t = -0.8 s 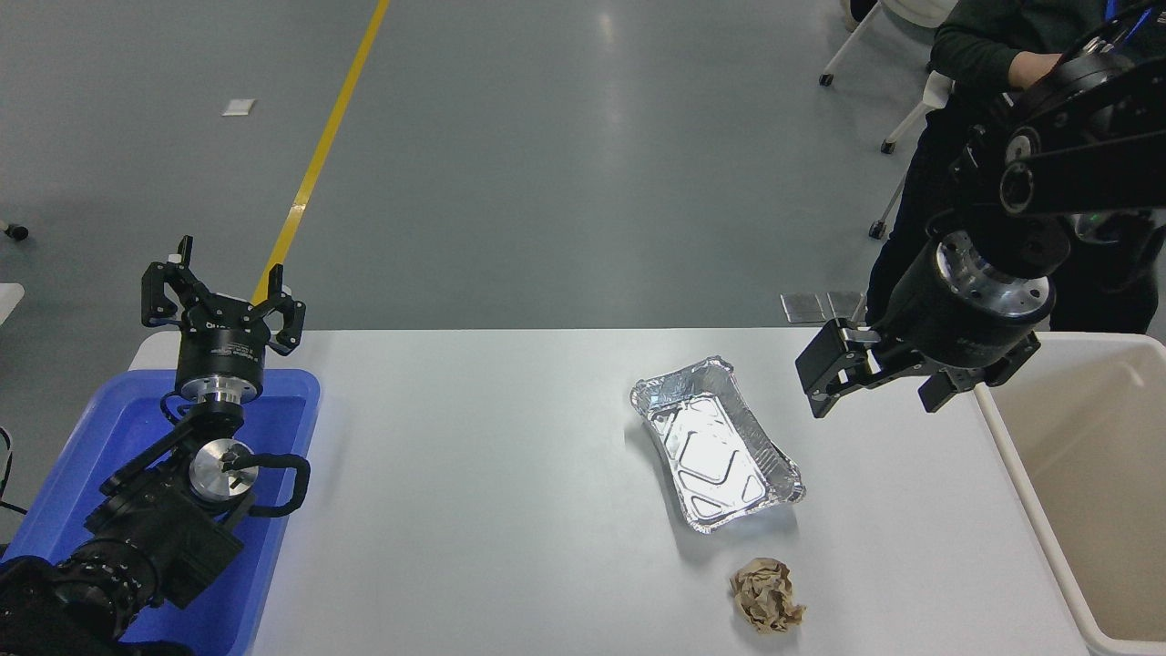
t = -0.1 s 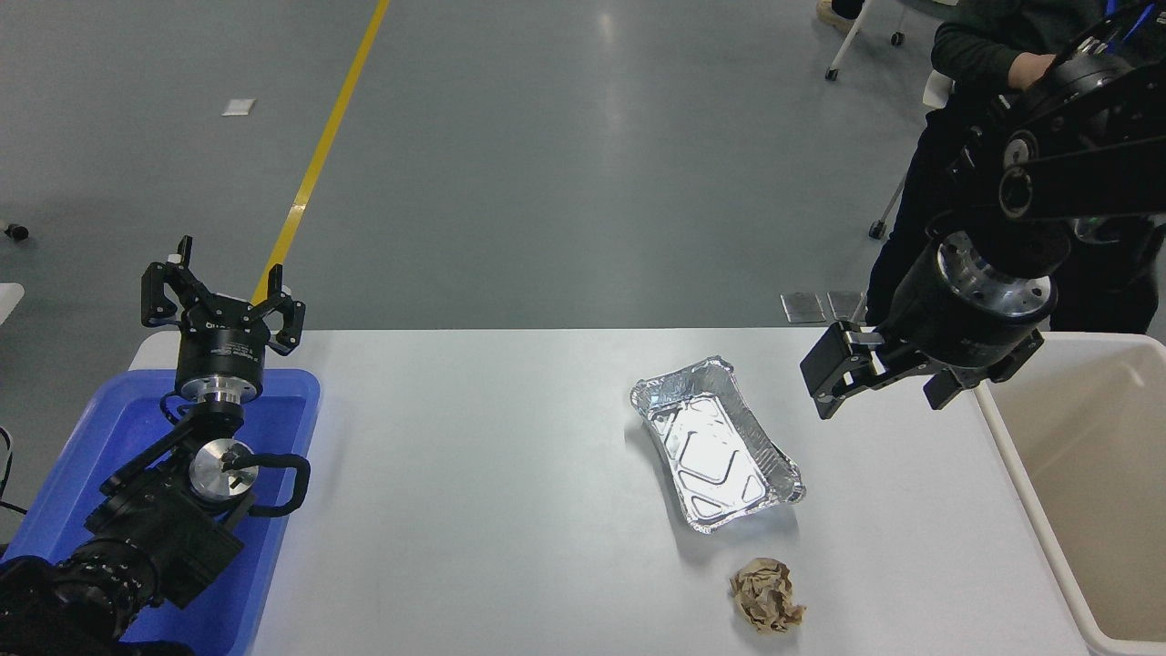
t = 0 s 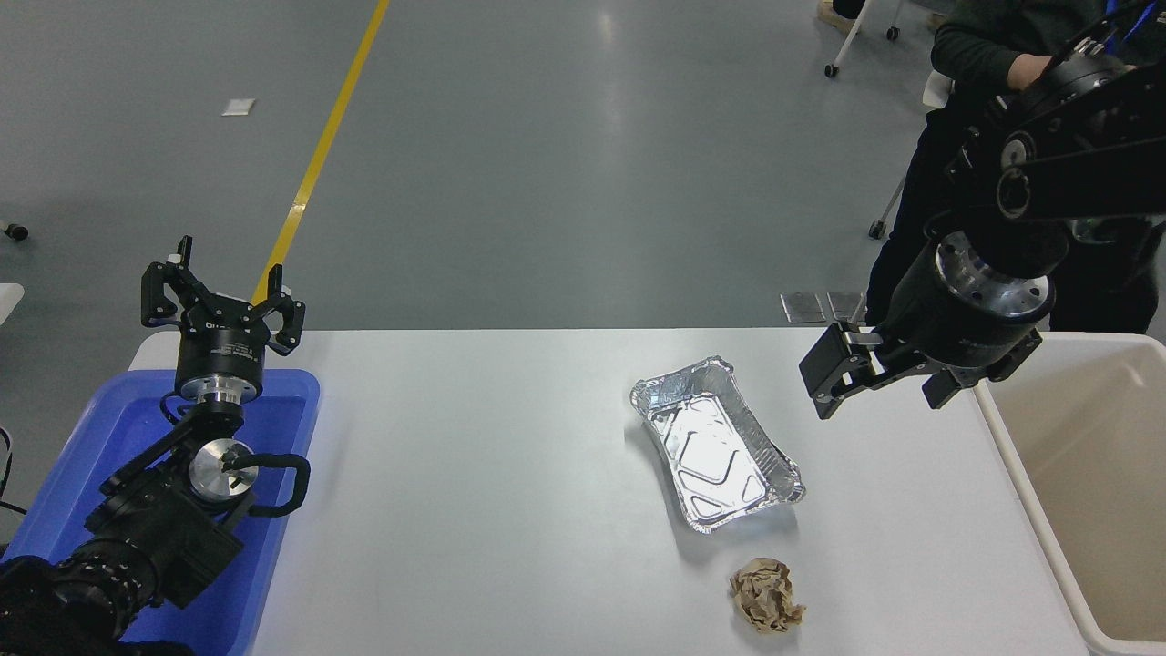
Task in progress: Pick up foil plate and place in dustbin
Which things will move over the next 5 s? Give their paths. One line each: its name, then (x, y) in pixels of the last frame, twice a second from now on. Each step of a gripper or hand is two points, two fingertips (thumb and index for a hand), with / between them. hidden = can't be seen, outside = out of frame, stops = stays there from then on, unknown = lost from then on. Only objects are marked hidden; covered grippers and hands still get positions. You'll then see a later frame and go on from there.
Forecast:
silver foil tray: (714, 445) (714, 445) (714, 445) (714, 445) (714, 445) (714, 445) (714, 445) (716, 431) (700, 382) (692, 312) (778, 188)
left hand: (1075, 56)/(1082, 67) (1089, 55)/(1094, 69) (1105, 55)/(1109, 74) (1099, 54)/(1103, 77) (1093, 53)/(1097, 79) (1093, 53)/(1094, 82) (1099, 55)/(1100, 84) (1096, 55)/(1101, 77) (1092, 53)/(1094, 76) (1090, 51)/(1088, 78) outside
robot's right gripper: (831, 404)/(933, 397) (822, 383)/(919, 372) (781, 361)/(859, 336) (740, 391)/(808, 374) (745, 407)/(811, 397) (733, 425)/(797, 422) (745, 431)/(781, 430) (764, 433)/(764, 433) (734, 415)/(734, 415) (740, 322)/(740, 322) (823, 214)/(823, 214)

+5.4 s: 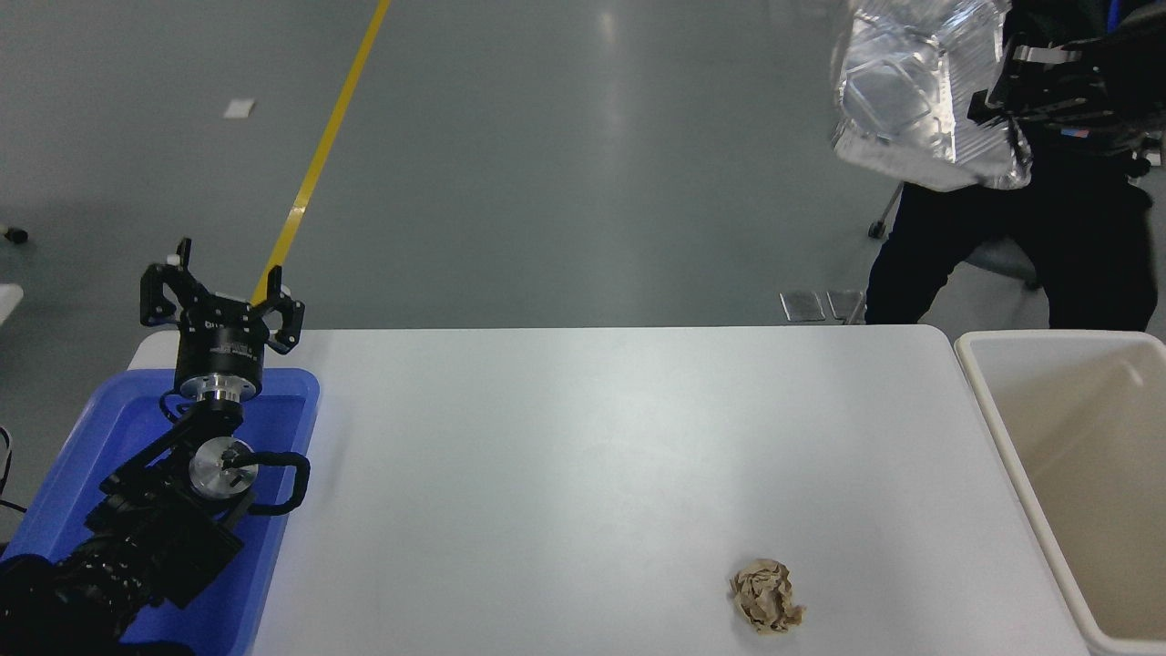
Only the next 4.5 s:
silver foil tray: (924, 87) hidden hidden (1150, 416) (1122, 521) (1115, 583) hidden hidden hidden hidden
multicoloured puzzle cube: hidden (1106, 68) (1113, 71) (1110, 75) (1104, 84) (1108, 82) (1108, 81) (1106, 92) (1106, 93) (1098, 79)
robot's right gripper: (1008, 93)/(1008, 93) outside outside outside (1155, 489)/(1134, 559) outside (1163, 271)/(1155, 345) (1019, 214)/(1048, 279) (902, 206)/(968, 240) (824, 320)/(905, 316)

